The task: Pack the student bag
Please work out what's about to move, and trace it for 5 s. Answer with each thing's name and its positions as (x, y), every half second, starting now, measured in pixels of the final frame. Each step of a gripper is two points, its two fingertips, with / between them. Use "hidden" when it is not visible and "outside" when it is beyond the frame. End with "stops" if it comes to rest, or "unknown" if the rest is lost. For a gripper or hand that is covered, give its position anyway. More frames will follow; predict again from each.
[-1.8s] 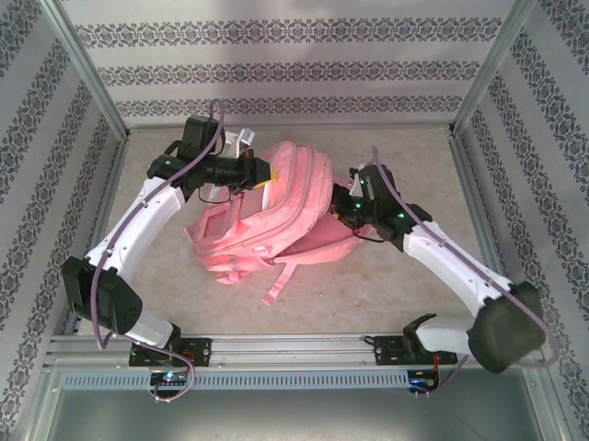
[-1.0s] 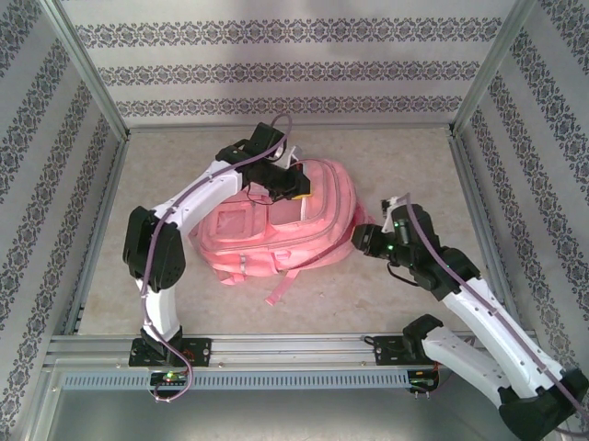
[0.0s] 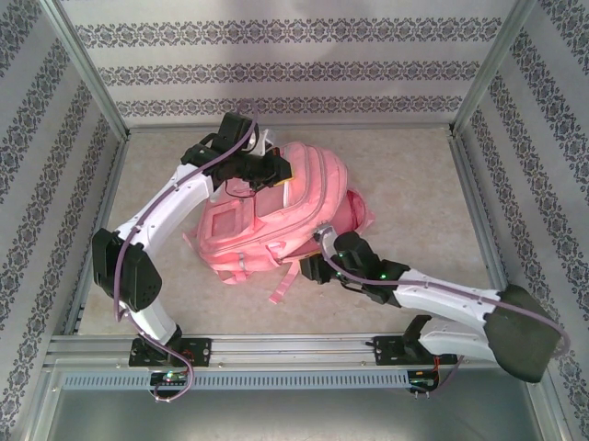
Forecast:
pink backpack: (275, 212) (272, 210) (270, 207) (268, 205) (267, 202) (267, 201) (266, 201) stops
robot's left gripper: (292, 176)/(292, 176) (292, 176)/(293, 176) (297, 174)/(297, 174) (301, 171)/(301, 171) (298, 169)/(299, 169) (295, 169)/(296, 169) (292, 170)/(292, 170) (289, 168)/(289, 168) (293, 161)/(293, 161) stops
robot's right gripper: (299, 262)/(306, 259) (280, 260)/(289, 258) (302, 244)/(308, 245) (286, 255)/(294, 257) (282, 246)/(288, 249) (290, 246)/(291, 246) (288, 241)/(292, 243) (276, 240)/(281, 243) (282, 232)/(287, 237) (286, 238)/(289, 243) (284, 237)/(285, 240)

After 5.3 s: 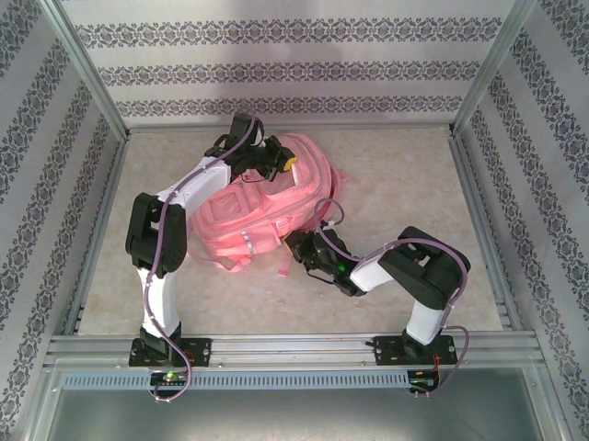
robot's right gripper: (285, 237)/(286, 239) (284, 235)/(285, 238) (282, 236)/(283, 239) (294, 235)/(294, 235) (305, 225)/(307, 228) (286, 237)/(290, 244) (285, 238)/(286, 241) (298, 233)/(298, 233) (299, 235)/(305, 239) (294, 247)/(303, 244) (288, 253)/(299, 248)

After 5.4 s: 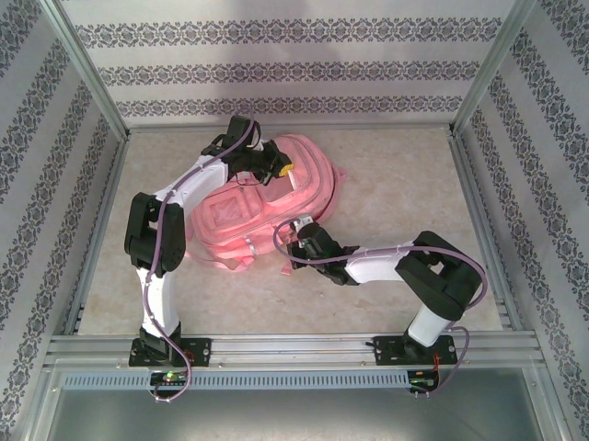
robot's left gripper: (291, 167)/(291, 167) (289, 168)/(290, 167) (288, 170)/(288, 170) (288, 170)/(288, 170) (288, 170)/(288, 170) (286, 171)/(288, 168) (244, 184)/(257, 171) (216, 275)/(225, 258) (218, 257)/(224, 241) (222, 246)/(222, 245) (222, 245)/(222, 244)
robot's right gripper: (291, 245)/(293, 245) (306, 237)/(306, 237) (290, 252)/(300, 246) (284, 248)/(296, 243) (293, 243)/(295, 242) (305, 237)/(307, 236) (294, 255)/(296, 254) (272, 266)/(274, 265) (263, 263)/(265, 263) (267, 265)/(269, 264) (288, 262)/(290, 261)

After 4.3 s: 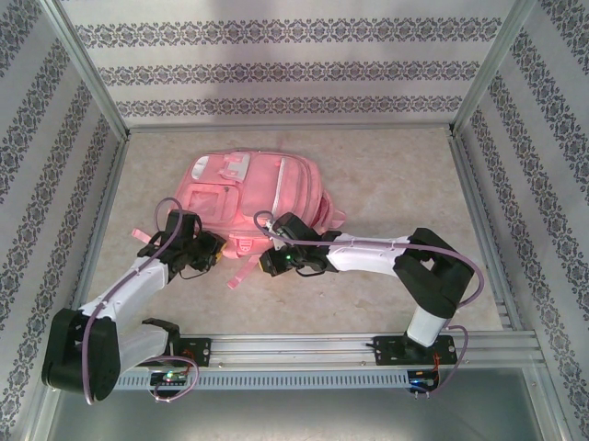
pink backpack: (251, 203) (252, 202) (252, 202) (278, 196) (293, 191) (293, 191) (293, 191) (293, 191) (292, 191) (290, 190) (286, 188)
robot's left gripper: (222, 250)/(224, 244) (221, 246)/(222, 245) (222, 244)/(222, 244) (227, 223)/(229, 222) (235, 226)/(246, 216) (250, 230)/(257, 219) (257, 228)/(258, 226) (255, 229)/(255, 229) (251, 229)/(251, 229) (245, 219)/(247, 216) (225, 231)/(235, 219)
robot's right gripper: (263, 264)/(265, 263) (276, 265)/(278, 265) (306, 255)/(308, 254) (303, 264)/(304, 263) (279, 259)/(280, 259) (274, 258)/(275, 258) (274, 260)/(275, 260) (285, 262)/(286, 262) (299, 261)/(300, 261) (292, 262)/(293, 262) (260, 246)/(261, 247)

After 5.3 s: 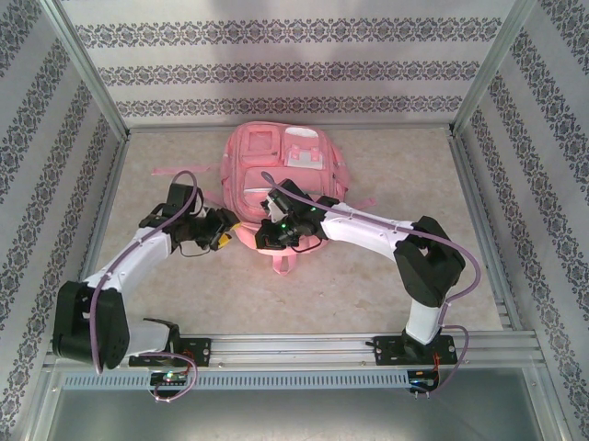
robot's left gripper: (231, 236)/(239, 225) (242, 219)/(243, 218) stops
robot's right gripper: (258, 246)/(259, 246) (260, 250)/(261, 250) (269, 250)/(270, 250) (275, 251)/(276, 251) (275, 251)/(278, 251) (279, 257)/(283, 256) (285, 259)/(285, 259) (290, 257)/(299, 255) (271, 255)/(285, 249) (271, 252)/(285, 247) (277, 249)/(278, 248)

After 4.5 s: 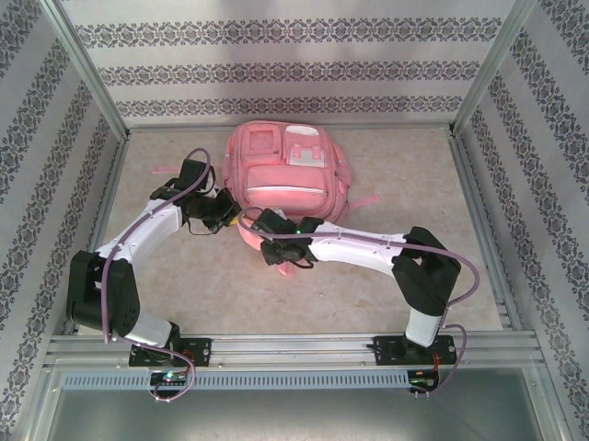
robot's left gripper: (242, 215)/(242, 215) (241, 215)/(242, 215) (242, 216)/(242, 215) (242, 215)/(242, 215) (242, 216)/(242, 215) (242, 217)/(242, 217) (239, 215)/(239, 215) (217, 205)/(226, 194) (230, 232)/(240, 218) (242, 228)/(243, 227) (240, 228)/(240, 228)
robot's right gripper: (271, 252)/(284, 247) (277, 249)/(278, 248) (279, 247)/(281, 247) (274, 251)/(277, 250) (273, 251)/(275, 251) (278, 252)/(280, 252) (305, 252)/(307, 252) (281, 247)/(282, 247) (261, 248)/(262, 248) (262, 250)/(263, 249) (275, 252)/(276, 251)

